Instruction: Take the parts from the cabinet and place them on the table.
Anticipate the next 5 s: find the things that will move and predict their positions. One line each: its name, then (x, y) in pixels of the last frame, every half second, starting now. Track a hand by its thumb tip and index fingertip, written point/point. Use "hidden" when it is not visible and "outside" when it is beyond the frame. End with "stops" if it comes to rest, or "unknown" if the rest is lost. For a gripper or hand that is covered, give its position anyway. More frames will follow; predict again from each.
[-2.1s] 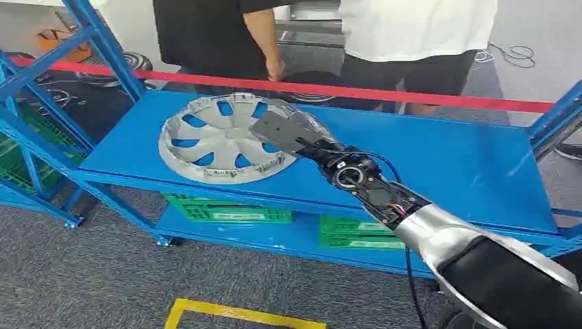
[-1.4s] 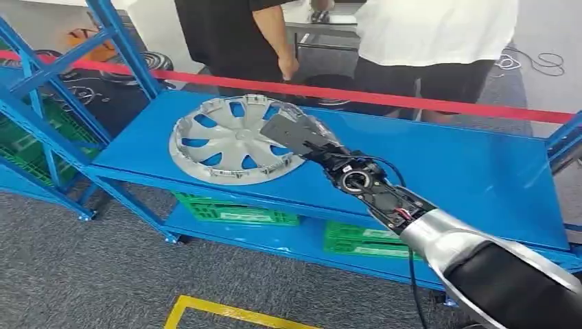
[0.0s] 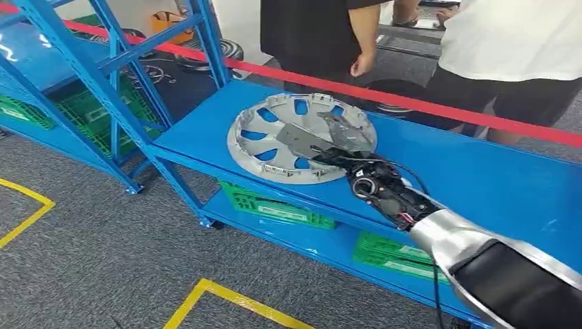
gray plastic wheel cover: (302, 138) (303, 138) (304, 138) (304, 138) (304, 138) (304, 138) (304, 138) (307, 138) (318, 140) (330, 141) (335, 142)
right robot hand: (314, 145)/(320, 115) (323, 155)/(331, 125) (329, 163)/(336, 134) (327, 169)/(333, 140) (326, 175)/(331, 147) (326, 178)/(330, 149) (326, 179)/(328, 151) (320, 179)/(319, 155) stops

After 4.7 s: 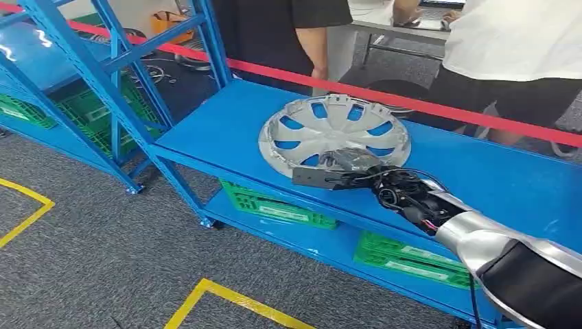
gray plastic wheel cover: (335, 142) (335, 142) (335, 142) (335, 142) (338, 145) (355, 148) (347, 144) (333, 137) (314, 130) (281, 119) (213, 110)
right robot hand: (321, 176)/(320, 159) (318, 176)/(317, 153) (324, 178)/(323, 153) (337, 182)/(335, 157) (342, 185)/(343, 167) (344, 186)/(345, 170) (338, 179)/(338, 162) (331, 170)/(330, 153) (321, 160)/(318, 143) (295, 149)/(291, 132) (266, 152)/(266, 131)

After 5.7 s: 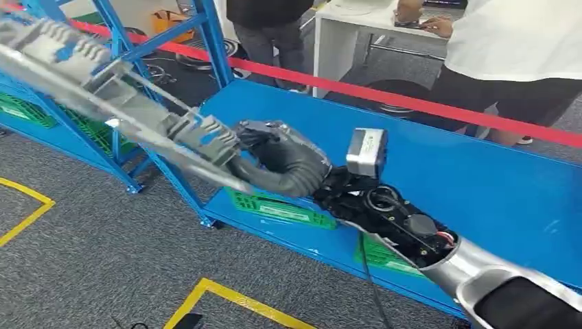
gray plastic wheel cover: (105, 100) (85, 173) (91, 168) (82, 185) (83, 194) (83, 199) (84, 196) (86, 192) (92, 186) (95, 183) (99, 173)
right robot hand: (224, 159)/(233, 133) (185, 208)/(188, 177) (185, 206)/(188, 178) (176, 219)/(181, 191) (175, 227)/(178, 199) (173, 230)/(176, 204) (173, 230)/(176, 204) (173, 228)/(175, 202) (177, 228)/(180, 202) (183, 224)/(186, 199) (187, 219)/(191, 195)

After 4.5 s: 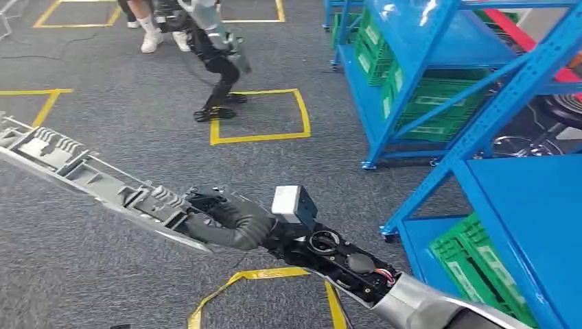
gray plastic wheel cover: (95, 183) (99, 173) (93, 183) (93, 177) (99, 176) (107, 170) (99, 186) (94, 190) (102, 188) stops
right robot hand: (183, 224)/(186, 199) (187, 219)/(191, 195) (184, 224)/(187, 199) (183, 223)/(185, 198) (189, 221)/(193, 195) (196, 219)/(200, 194) (194, 228)/(197, 202) (188, 230)/(192, 203) (195, 227)/(198, 200) stops

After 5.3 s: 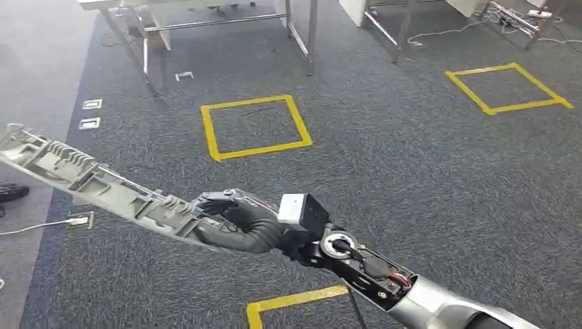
gray plastic wheel cover: (103, 189) (97, 197) (93, 203) (92, 207) (86, 217) (87, 223) (87, 221) (84, 219) (84, 221) (84, 223) (89, 219)
right robot hand: (195, 228)/(196, 202) (191, 231)/(193, 205) (190, 234)/(191, 208) (189, 238)/(190, 211) (184, 242)/(184, 216) (182, 244)/(182, 219) (180, 244)/(180, 220) (175, 246)/(175, 221) (175, 246)/(175, 222) (175, 246)/(175, 222) (179, 244)/(178, 220)

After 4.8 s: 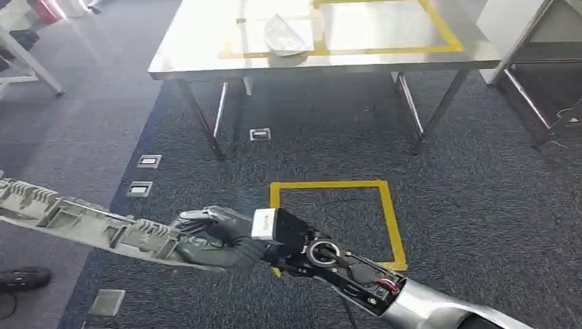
gray plastic wheel cover: (84, 224) (98, 211) (84, 216) (83, 219) (92, 221) (103, 223) (93, 220) (94, 216) (92, 216) (89, 217) (87, 214)

